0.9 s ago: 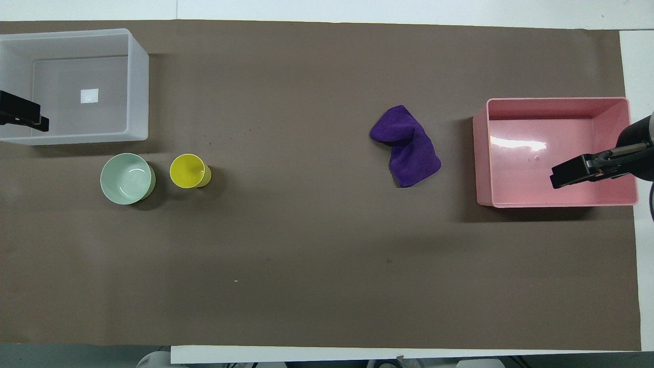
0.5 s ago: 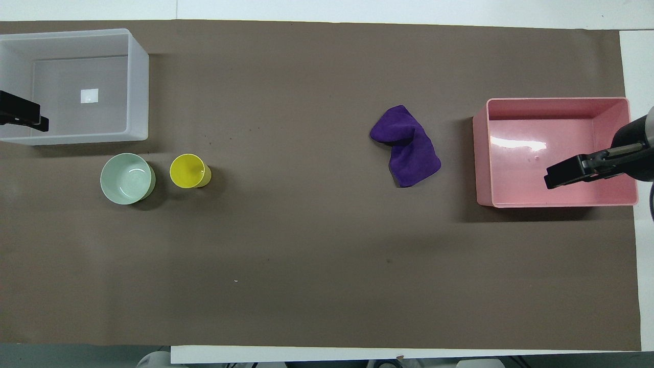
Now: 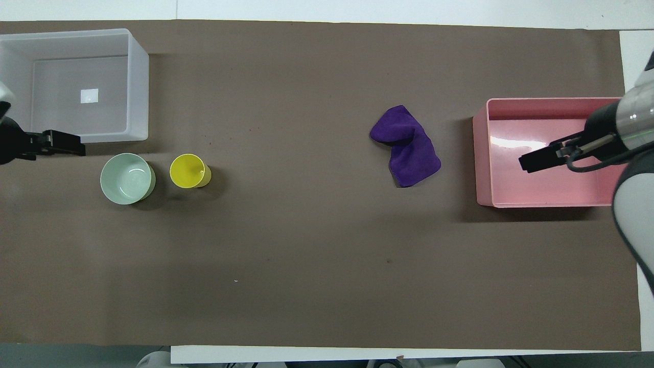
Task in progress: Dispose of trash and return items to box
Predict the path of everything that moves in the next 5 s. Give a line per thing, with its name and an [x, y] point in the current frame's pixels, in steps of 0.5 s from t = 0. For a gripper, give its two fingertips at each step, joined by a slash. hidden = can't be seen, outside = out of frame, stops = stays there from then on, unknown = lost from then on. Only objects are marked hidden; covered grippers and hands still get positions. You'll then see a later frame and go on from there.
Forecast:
pale green bowl: [128, 179] [128, 179] [130, 178] [128, 174] [98, 154] [69, 107] [81, 80] [101, 84] stops
purple cloth: [408, 146] [408, 146] [408, 146] [413, 144] [450, 138] [519, 139] [539, 152] [518, 161] stops
robot's left gripper: [80, 147]/[33, 151] [124, 176]/[86, 180] [135, 178]/[113, 182] [127, 176]/[124, 177] [99, 172]/[96, 173] [48, 107]/[44, 108] [75, 85]/[72, 86] [92, 91]/[75, 96] [78, 71]/[46, 80] [35, 110]/outside [115, 135]/[68, 143]
robot's right gripper: [573, 147]/[524, 163] [460, 129]/[421, 142] [419, 130]/[389, 141] [409, 135]/[406, 137] [449, 122]/[447, 123] [531, 121]/[528, 122] [543, 145]/[541, 145] [529, 151]/[515, 154] [545, 140]/[506, 150] [553, 149]/[510, 162] [586, 162]/[538, 177]

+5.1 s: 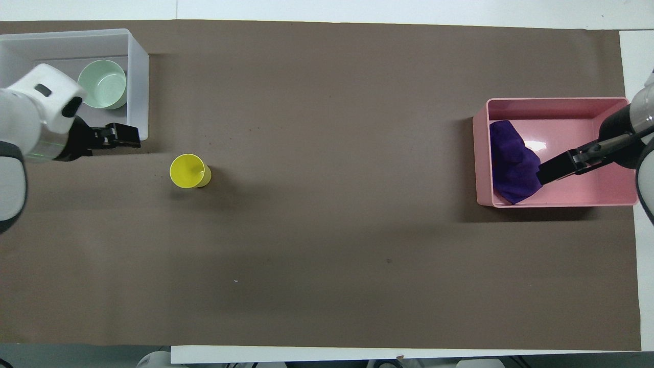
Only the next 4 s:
yellow cup: [190, 171] [190, 171] [189, 170] [185, 162] [149, 121] [83, 78] [95, 78] [102, 81] [102, 83]
robot's left gripper: [132, 139]/[87, 147] [181, 156]/[142, 164] [178, 167]/[160, 171] [172, 166]/[171, 166] [124, 123]/[123, 124] [62, 83]/[61, 84] [81, 84]/[80, 85] [92, 90]/[88, 93] [97, 79]/[67, 97]
robot's right gripper: [590, 162]/[541, 178] [598, 166]/[548, 181] stops

